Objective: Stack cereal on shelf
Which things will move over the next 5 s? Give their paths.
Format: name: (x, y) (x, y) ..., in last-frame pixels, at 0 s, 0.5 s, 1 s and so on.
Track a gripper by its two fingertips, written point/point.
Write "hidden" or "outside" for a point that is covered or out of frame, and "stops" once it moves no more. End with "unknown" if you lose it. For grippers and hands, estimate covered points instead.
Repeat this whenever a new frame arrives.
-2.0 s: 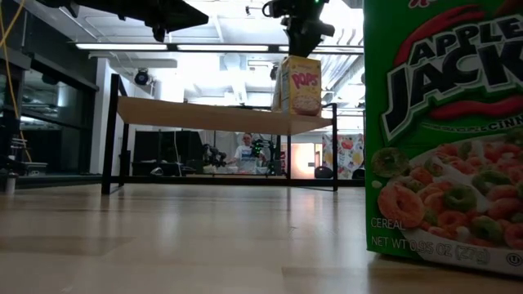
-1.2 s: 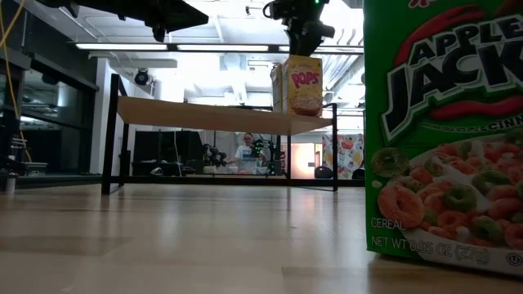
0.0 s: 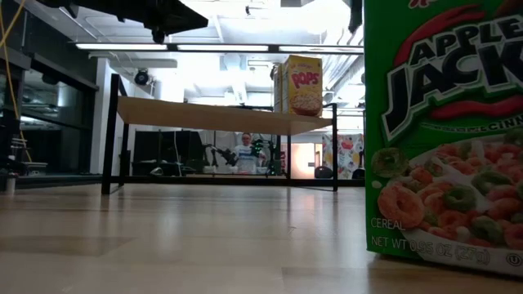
robot's right gripper: (349, 32)/(352, 35) (364, 97)/(377, 98) (374, 117)/(390, 119) (372, 117)/(387, 118) (371, 115)/(392, 116) (371, 119)/(396, 120) (369, 137)/(393, 137) (369, 151)/(393, 149) (378, 156)/(397, 152) (392, 120)/(405, 118) outside/(353, 5)

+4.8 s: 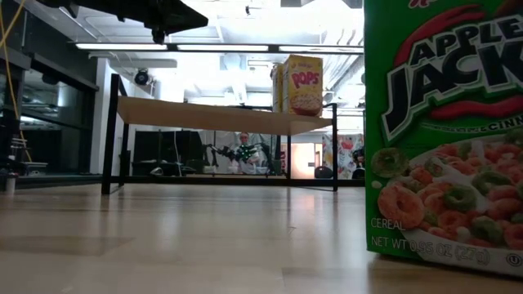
blue Rice Krispies box: hidden hidden (250, 12) (248, 63) (252, 69) (248, 68) (246, 81) (247, 82) (245, 82) stops
robot's left gripper: (207, 22)/(207, 22) (205, 9)/(205, 9) outside outside outside (193, 1)/(193, 1) stops
robot's right gripper: (384, 54)/(395, 57) outside outside (241, 64)/(238, 62) (244, 67)/(241, 67) (241, 64)/(237, 65) (240, 80)/(235, 79) (241, 81)/(236, 80) (240, 80)/(234, 79) (242, 82)/(234, 79) (239, 72)/(233, 69)

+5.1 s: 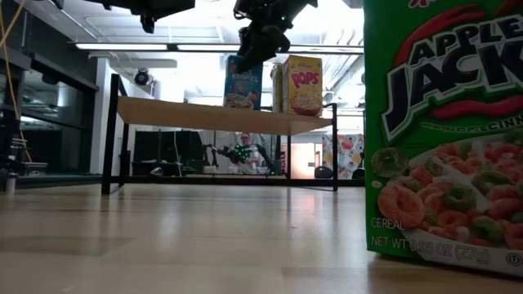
green Apple Jacks box: (467, 118) (467, 118) (467, 118) (467, 118) (467, 118) (467, 118) (467, 118) (467, 118) (468, 118) (462, 121) (446, 120)
robot's left gripper: (195, 4)/(195, 4) (194, 4)/(194, 4) (194, 5)/(194, 4) (194, 4)/(194, 4) (194, 5)/(194, 4) (195, 11)/(195, 10) (205, 21)/(205, 21) stops
robot's right gripper: (240, 73)/(234, 70) (241, 68)/(235, 65) (243, 63)/(237, 60) outside/(245, 3) outside/(343, 21) outside/(483, 35) outside/(487, 11) outside/(496, 18) outside/(501, 40) outside/(488, 53) (489, 32)/(463, 63)

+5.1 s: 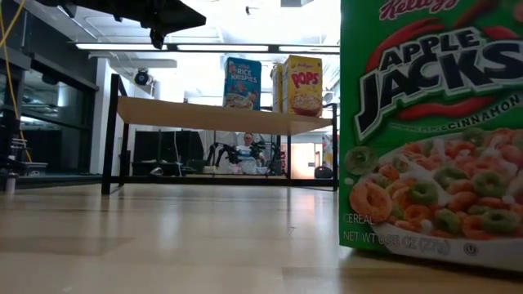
blue Rice Krispies box: hidden hidden hidden hidden (372, 124) (363, 129) (355, 134) (346, 140) (350, 138) (333, 106) (242, 5)
green Apple Jacks box: (442, 120) (441, 109) (441, 108) (432, 118) (459, 123) (455, 123) (452, 123) stops
robot's left gripper: (205, 21)/(205, 21) (205, 21)/(205, 21) (205, 21)/(205, 21) (205, 21)/(205, 21) (205, 21)/(205, 21) (205, 21)/(205, 21) (205, 22)/(205, 22) (205, 22)/(205, 22) (205, 22)/(205, 22) (198, 17)/(198, 17) (175, 2)/(175, 2)
robot's right gripper: (481, 37)/(459, 64) (469, 50)/(455, 64) (458, 54)/(443, 65) (425, 65)/(417, 74) (392, 63)/(386, 70) (379, 69)/(376, 76) (348, 74)/(351, 88) (344, 103)/(348, 109) (339, 135)/(341, 133) (342, 108)/(338, 111) outside

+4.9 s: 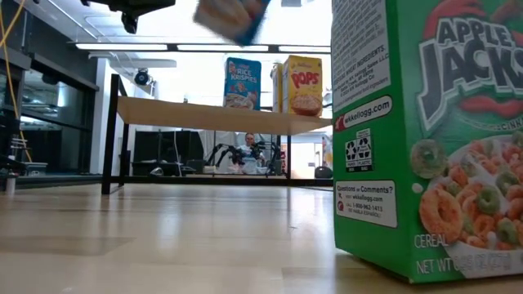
blue Rice Krispies box: (239, 0) (250, 25) (256, 48) (255, 62) (252, 70) (249, 77) stops
robot's left gripper: (175, 2)/(175, 2) (178, 2)/(178, 2) outside (184, 3)/(184, 2) (188, 8)/(188, 8) stops
robot's right gripper: outside (250, 17)/(249, 15) (260, 49)/(257, 48) (258, 69)/(253, 69) (254, 69)/(249, 69) (256, 71)/(249, 68) (256, 62)/(249, 58) (258, 59)/(251, 53) (260, 34)/(254, 28) (292, 12)/(288, 19) (359, 23)/(353, 44)

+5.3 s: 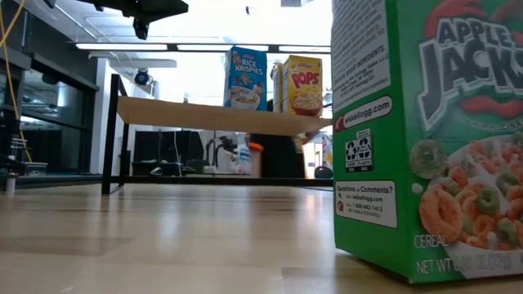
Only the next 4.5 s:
robot's left gripper: (188, 9)/(188, 8) (189, 14)/(189, 14) (194, 19)/(194, 19) (194, 20)/(194, 19) (193, 20)/(193, 20) (193, 20)/(193, 20) (193, 20)/(193, 20) (193, 20)/(193, 20) (193, 20)/(193, 20) (189, 17)/(189, 17)
robot's right gripper: (479, 38)/(469, 56) outside outside outside outside outside outside outside outside outside

